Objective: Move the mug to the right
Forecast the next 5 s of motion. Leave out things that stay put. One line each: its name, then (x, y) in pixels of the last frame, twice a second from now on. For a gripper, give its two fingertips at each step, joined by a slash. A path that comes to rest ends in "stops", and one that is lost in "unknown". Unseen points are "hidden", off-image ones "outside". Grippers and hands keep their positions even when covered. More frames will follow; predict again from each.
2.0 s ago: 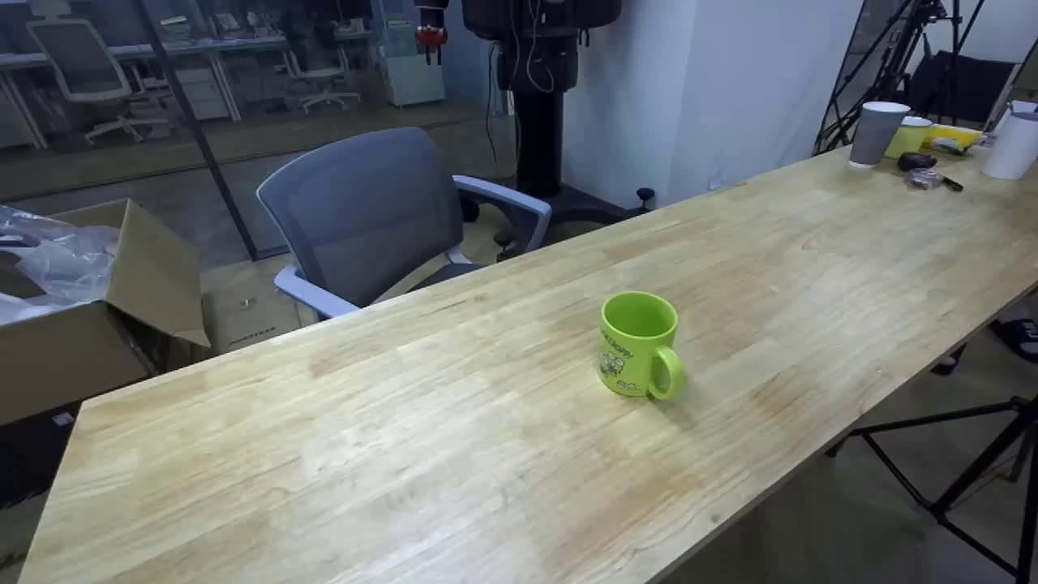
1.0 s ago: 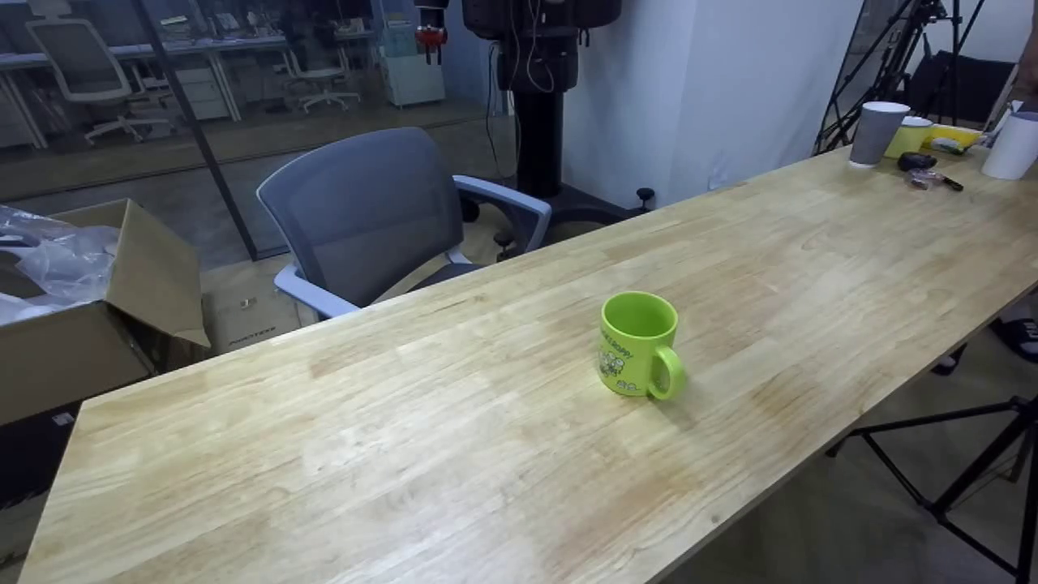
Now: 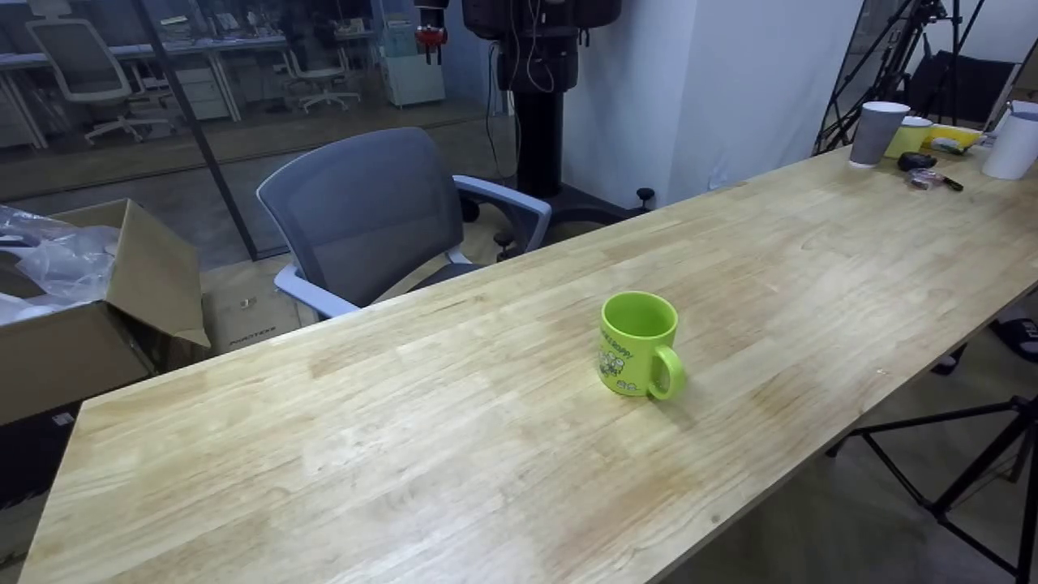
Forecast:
gripper: outside (974, 18)/outside (892, 115)/(794, 106) (838, 168)/(749, 167) (795, 194)/(714, 196) (766, 200)/(687, 203) (766, 200)/(687, 203) (766, 200)/(687, 203) (766, 200)/(687, 203) (758, 206)/(681, 212) (735, 227)/(661, 236)

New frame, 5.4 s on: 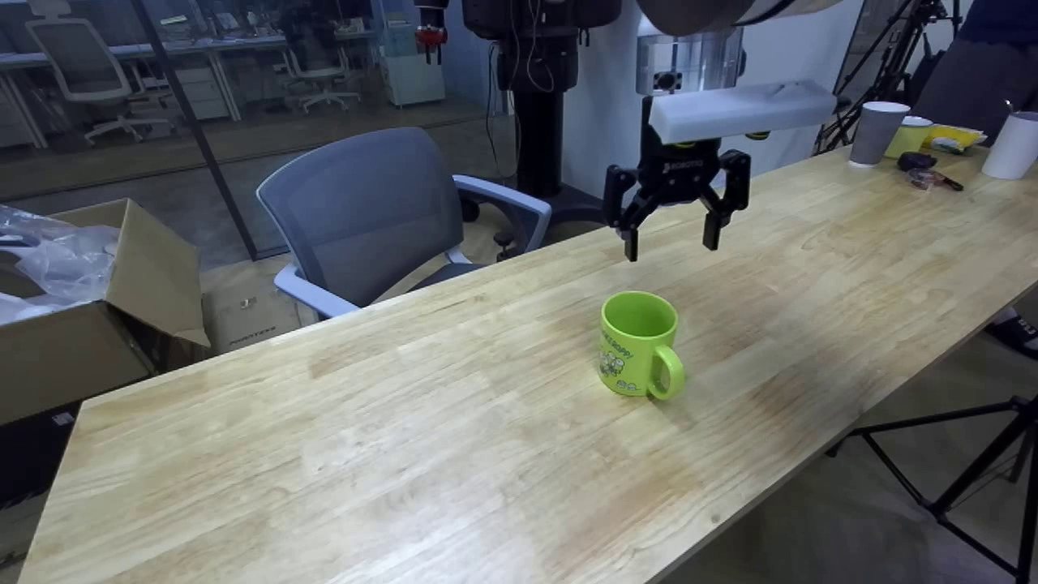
green cartoon mug: (641, 346) (641, 346) (641, 346) (641, 346) (644, 346) (651, 349) (658, 354) (663, 359) (659, 352) (667, 332) (706, 311)
gripper: (706, 247)/(634, 258) (697, 258)/(625, 271) (703, 266)/(631, 280) (717, 282)/(644, 297) (732, 311)/(657, 326) (735, 328)/(662, 342) (716, 343)/(680, 350) (700, 346)/(691, 348) (687, 334)/(679, 335) (689, 315)/(681, 316) (732, 285)/(724, 286)

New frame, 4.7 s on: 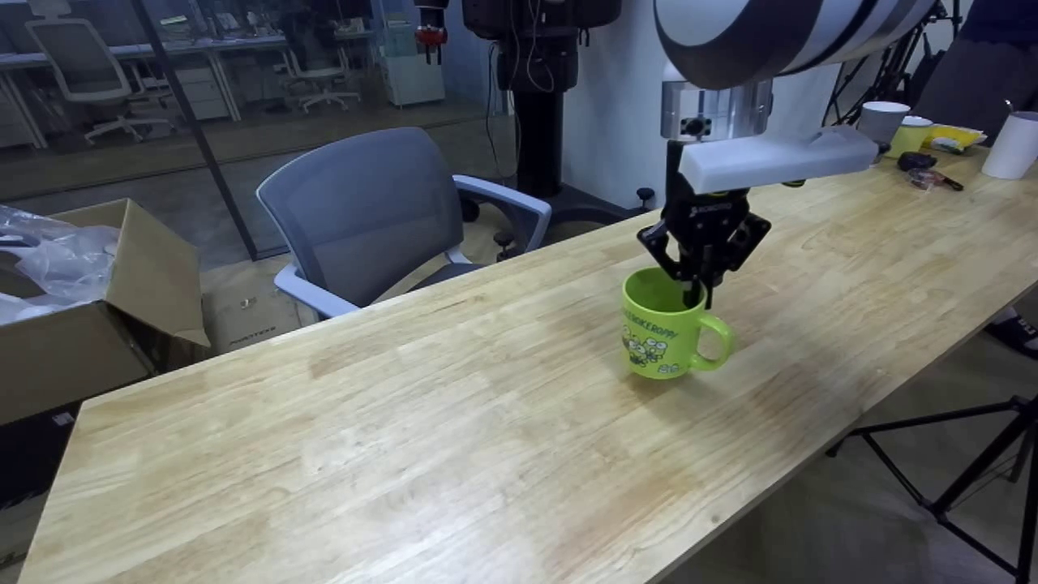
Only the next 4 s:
green cartoon mug: (671, 324) (724, 304) (776, 284) (818, 273) (833, 275) (842, 279) (843, 287) stops
gripper: (701, 305)/(693, 306) (749, 279)/(741, 280) (808, 265)/(800, 266) (853, 259)/(845, 259) (868, 264)/(860, 264) (876, 267)/(868, 267) (877, 278)/(869, 278) (890, 275)/(854, 275) (898, 244)/(828, 245)

